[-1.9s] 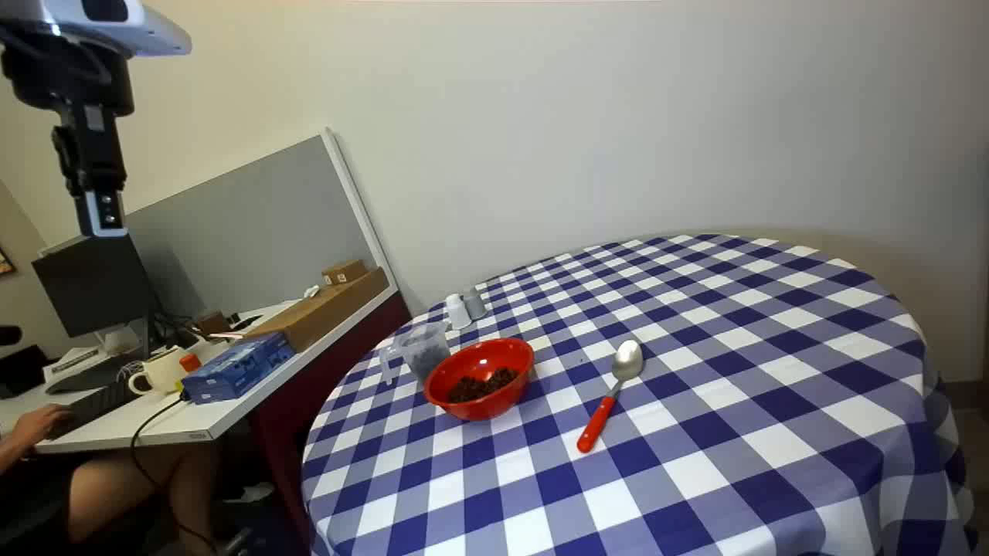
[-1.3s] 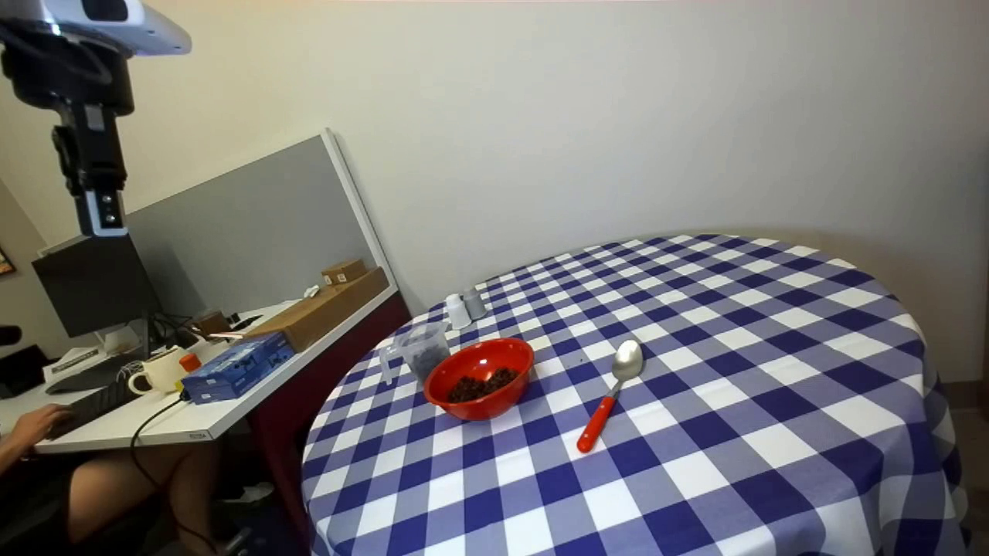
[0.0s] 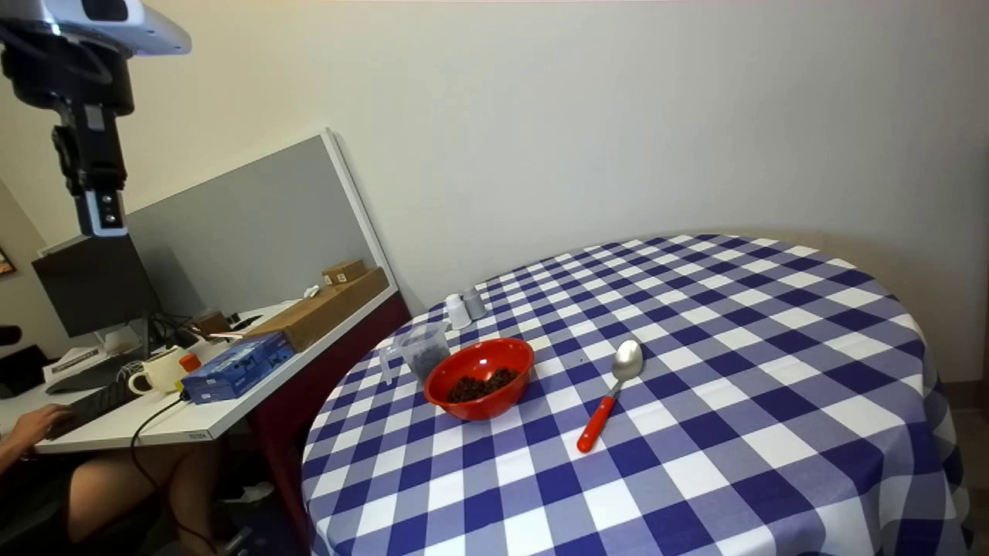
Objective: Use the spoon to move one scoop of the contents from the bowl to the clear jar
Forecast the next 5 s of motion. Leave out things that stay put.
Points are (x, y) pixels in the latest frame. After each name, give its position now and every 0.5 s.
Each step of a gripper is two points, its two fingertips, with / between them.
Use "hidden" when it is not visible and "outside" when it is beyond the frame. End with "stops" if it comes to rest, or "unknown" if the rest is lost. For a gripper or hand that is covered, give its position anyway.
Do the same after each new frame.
red-handled metal spoon: (612, 394) (612, 394) (612, 394) (612, 394) (612, 394) (612, 394) (612, 394) (612, 394) (612, 394) (611, 394) (600, 371)
gripper: (114, 235)/(102, 235) (151, 221)/(141, 230) (321, 172)/(297, 198) (453, 232)/(394, 246) (533, 272)/(467, 280) (580, 337)/(513, 338) (611, 384)/(542, 380) (622, 408)/(554, 402) (626, 432)/(561, 425) (618, 446)/(574, 440) (604, 437)/(590, 436)

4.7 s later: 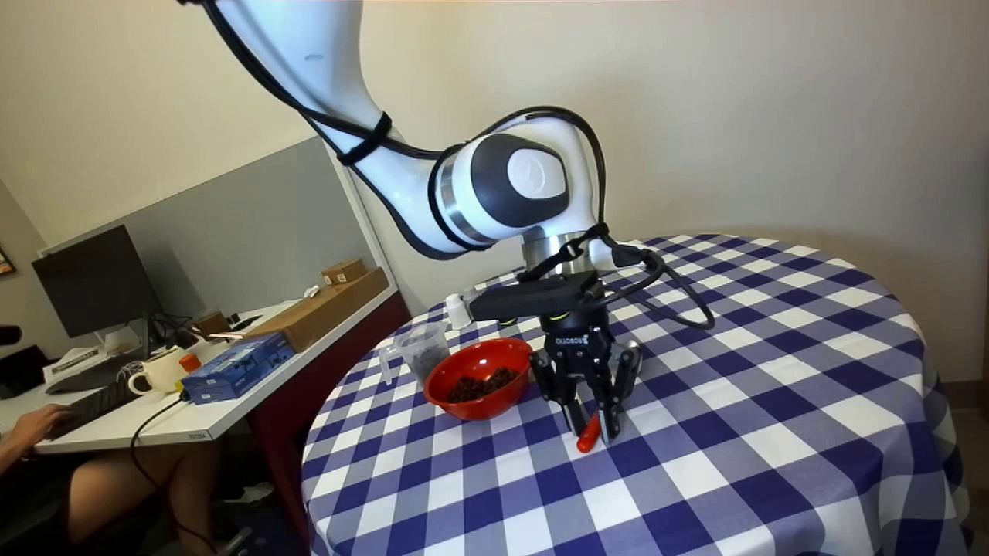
red-handled metal spoon: (610, 394) (594, 360) (578, 326) (559, 294) (500, 281) (476, 276) (475, 300) (475, 324) (486, 342) (494, 349) (484, 358)
gripper: (611, 445)/(581, 441) (603, 437)/(588, 435) (595, 401)/(581, 401) (555, 322)/(540, 325) (478, 275)/(463, 282) (483, 265)/(470, 277) (482, 282)/(470, 295) (474, 311)/(462, 324) (495, 318)/(486, 331) (502, 321)/(494, 334) (488, 335)/(480, 348)

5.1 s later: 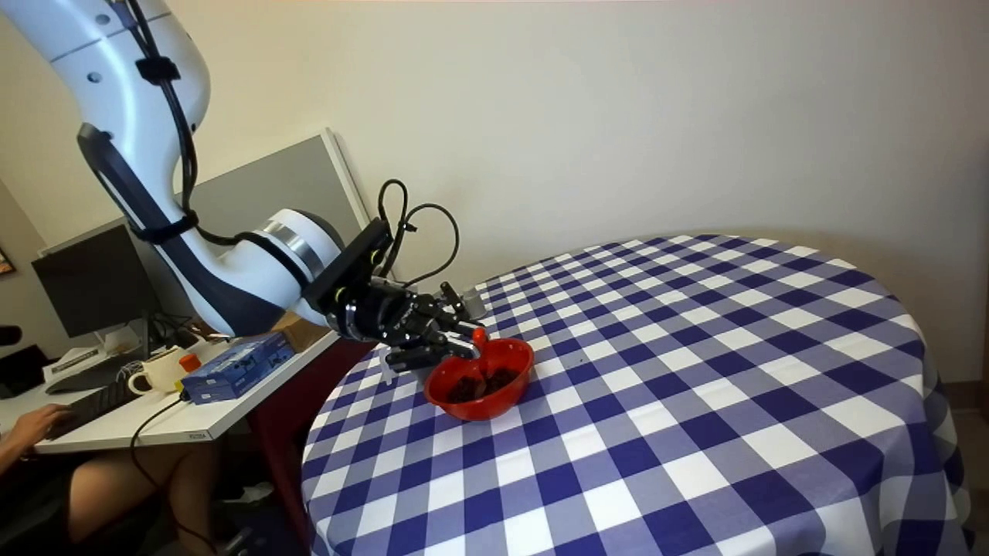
red-handled metal spoon: (482, 360) (470, 372) (460, 384) (457, 393) (456, 399) (452, 403) (446, 407) (440, 409) (434, 411) (428, 412) (424, 412)
red bowl of dark beans: (479, 380) (471, 383) (464, 385) (462, 388) (466, 390) (471, 391) (468, 393) (465, 395) (461, 396) stops
gripper: (486, 337)/(479, 350) (473, 351)/(465, 364) (457, 372)/(448, 385) (457, 387)/(446, 400) (457, 397)/(445, 410) (446, 406)/(433, 417) (439, 413)/(425, 424) (435, 420)/(420, 428) (423, 424)/(407, 430) stops

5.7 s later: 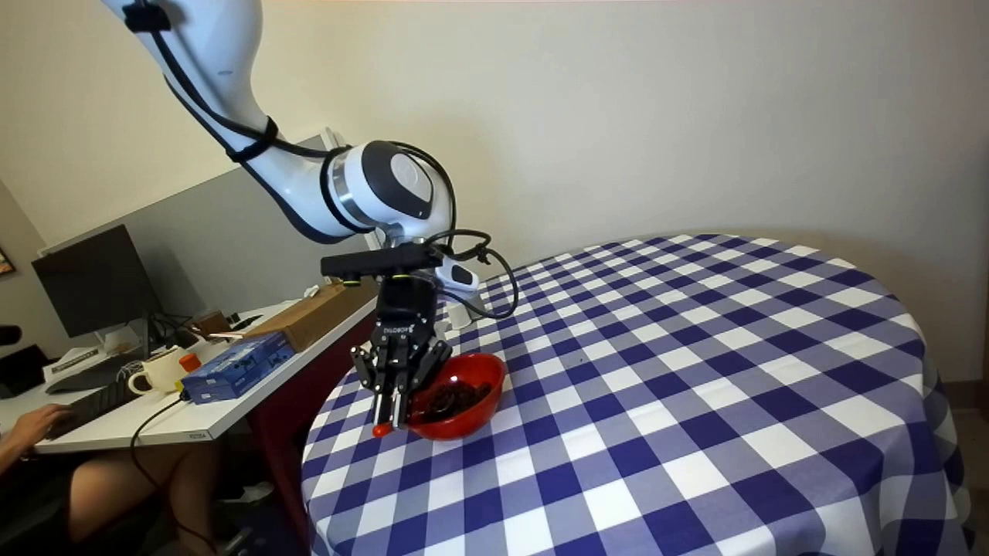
red-handled metal spoon: (417, 412) (410, 401) (414, 389) (408, 381) (403, 372) (397, 363) (393, 342) (395, 329) (402, 326) stops
gripper: (399, 432)/(385, 432) (390, 420)/(376, 419) (394, 411)/(380, 409) (392, 401)/(379, 400) (386, 388)/(373, 387) (379, 383)/(366, 383) (378, 359)/(366, 360) (381, 342)/(368, 343) (392, 338)/(380, 340) stops

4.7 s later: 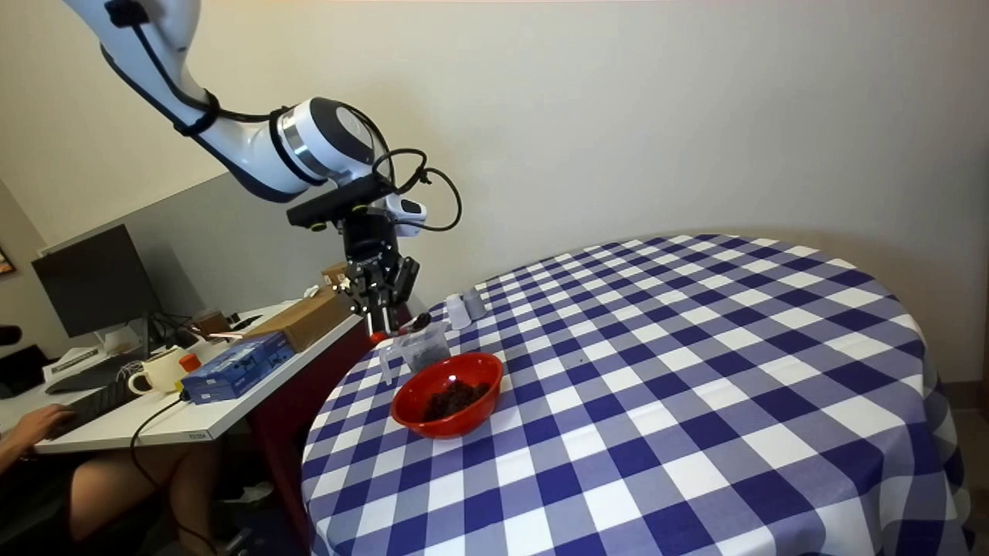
red-handled metal spoon: (402, 329) (408, 325) (414, 319) (420, 312) (425, 308) (431, 305) (439, 302) (458, 293) (501, 283) (555, 300) (586, 332)
gripper: (393, 336)/(381, 340) (402, 333)/(391, 339) (412, 318)/(402, 326) (419, 306)/(410, 315) (423, 304)/(415, 314) (435, 295)/(428, 306) (435, 298)/(428, 309) (448, 297)/(439, 308) (488, 285)/(477, 295) (551, 317)/(537, 324) (598, 357)/(582, 361)

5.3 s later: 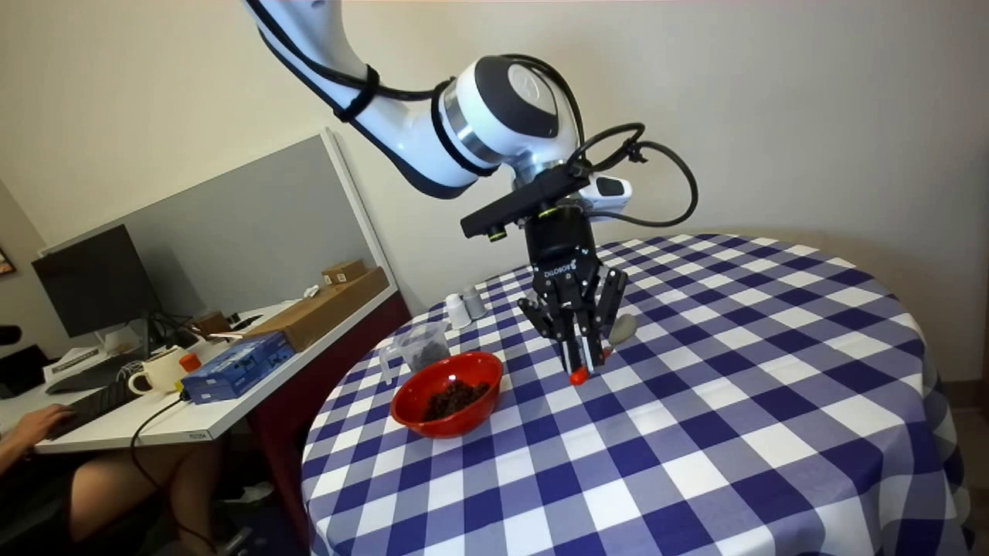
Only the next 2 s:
red-handled metal spoon: (603, 349) (603, 386) (607, 402) stops
gripper: (596, 377)/(581, 380) (596, 419)/(581, 420) (615, 433)/(572, 436) (589, 387)/(526, 383) (561, 238)/(502, 251)

